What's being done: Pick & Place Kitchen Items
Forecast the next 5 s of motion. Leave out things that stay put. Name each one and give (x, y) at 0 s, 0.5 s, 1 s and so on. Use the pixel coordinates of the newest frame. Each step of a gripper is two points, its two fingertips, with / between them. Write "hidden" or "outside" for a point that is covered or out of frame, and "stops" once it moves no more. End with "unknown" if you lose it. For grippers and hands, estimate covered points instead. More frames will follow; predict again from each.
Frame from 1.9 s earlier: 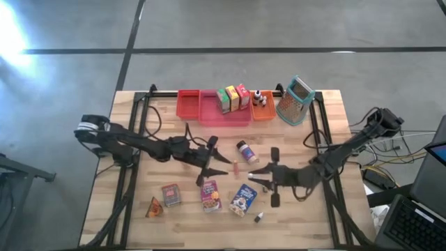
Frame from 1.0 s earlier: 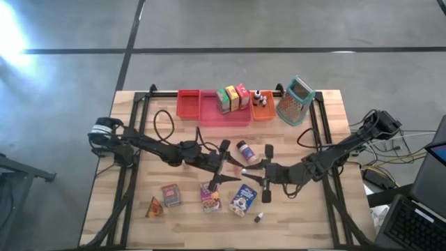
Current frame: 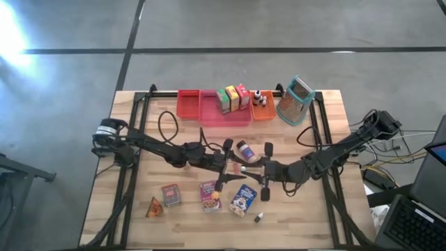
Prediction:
small dark dropper bottle with white cap: (243, 170) (243, 170) (243, 170) (243, 170) (243, 171) (237, 174) (232, 176) stops
robot's left gripper: (249, 165)/(247, 178) (249, 167)/(247, 176) (249, 168)/(248, 174) (249, 168)/(248, 174) (248, 170)/(247, 175) (239, 174)/(238, 179) (234, 175)/(233, 180) stops
robot's right gripper: (240, 171)/(241, 167) (241, 171)/(241, 167) (241, 172)/(241, 167) (241, 172)/(241, 167) (246, 169)/(247, 162) (251, 178)/(252, 168) (243, 184)/(244, 176) (235, 182)/(236, 173) (234, 178)/(235, 171) (234, 176)/(235, 170) (234, 175)/(234, 172)

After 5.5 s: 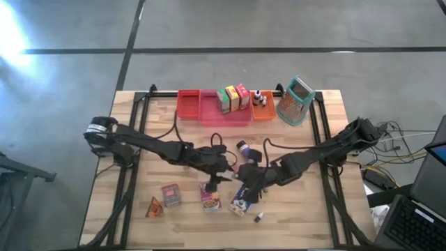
robot's left gripper: (233, 170)/(231, 179) (215, 138)/(219, 148) (204, 132)/(208, 141) stops
robot's right gripper: (237, 177)/(237, 174) (255, 163)/(256, 160) (260, 131)/(262, 129) (264, 110)/(266, 109) (262, 109)/(264, 108) (259, 107)/(260, 106) stops

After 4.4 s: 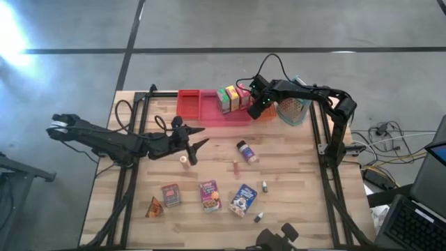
robot's right gripper: (257, 108)/(259, 106) (257, 108)/(260, 105) (257, 107)/(262, 102) (258, 109)/(262, 104) (252, 127)/(255, 122) (262, 159)/(267, 154) (271, 176)/(276, 174) (265, 182)/(273, 179) (263, 183)/(269, 181) stops

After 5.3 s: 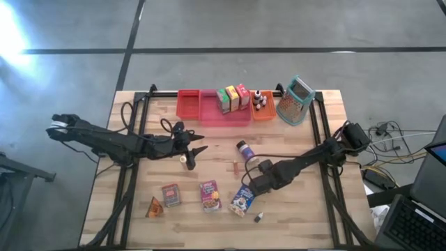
small green dropper bottle with white cap: hidden (275, 190) (275, 192) hidden hidden hidden hidden hidden hidden hidden (230, 175)
robot's left gripper: (204, 137)/(208, 146) (204, 137)/(208, 146) (204, 137)/(208, 146) (204, 137)/(208, 146) (204, 137)/(208, 146) (204, 137)/(208, 146) (204, 137)/(208, 146) (204, 137)/(208, 146) (204, 137)/(208, 146) (209, 140)/(211, 149) (224, 155)/(223, 166)
robot's right gripper: (267, 187)/(270, 186) (268, 186)/(269, 186) (261, 187)/(264, 182) (269, 192)/(270, 184) (273, 193)/(273, 184) (274, 196)/(275, 188) (273, 196)/(274, 190) (272, 194)/(273, 191) (269, 193)/(270, 190) (241, 182)/(242, 178) (226, 175)/(226, 171)

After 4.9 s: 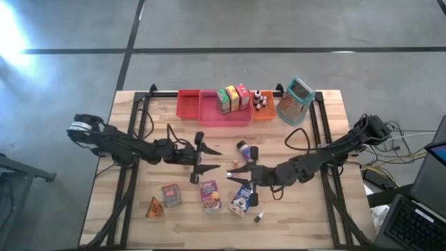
small green dropper bottle with white cap: (230, 176) (227, 171) (226, 169) (226, 169) (226, 169) (224, 171) (213, 173) (209, 175) stops
robot's left gripper: (222, 155)/(221, 166) (232, 163)/(230, 174) (233, 167)/(230, 179) (233, 168)/(231, 176) (233, 169)/(231, 174) (232, 171)/(230, 176) (214, 173)/(213, 177) stops
robot's right gripper: (226, 176)/(227, 173) (223, 171)/(224, 168) (223, 170)/(223, 167) (223, 169)/(223, 165) (223, 170)/(223, 165) (225, 168)/(226, 158) (230, 179)/(231, 168) (222, 183)/(223, 173) (213, 180)/(215, 169) (211, 178)/(212, 169) (211, 176)/(212, 168)

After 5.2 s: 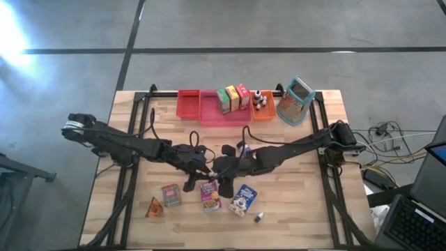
robot's left gripper: (212, 176)/(211, 180) (212, 176)/(211, 180) (214, 176)/(212, 180) (214, 176)/(213, 180) (214, 174)/(212, 182) (210, 150)/(211, 162) (210, 143)/(212, 156) stops
robot's right gripper: (211, 176)/(212, 169) (209, 177)/(210, 169) (210, 177)/(211, 170) (210, 175)/(211, 172) (211, 175)/(211, 172) (236, 162)/(236, 160) (255, 119)/(256, 118) (259, 108)/(261, 106) (261, 108)/(263, 107) (259, 111)/(261, 110) (259, 112)/(260, 110)

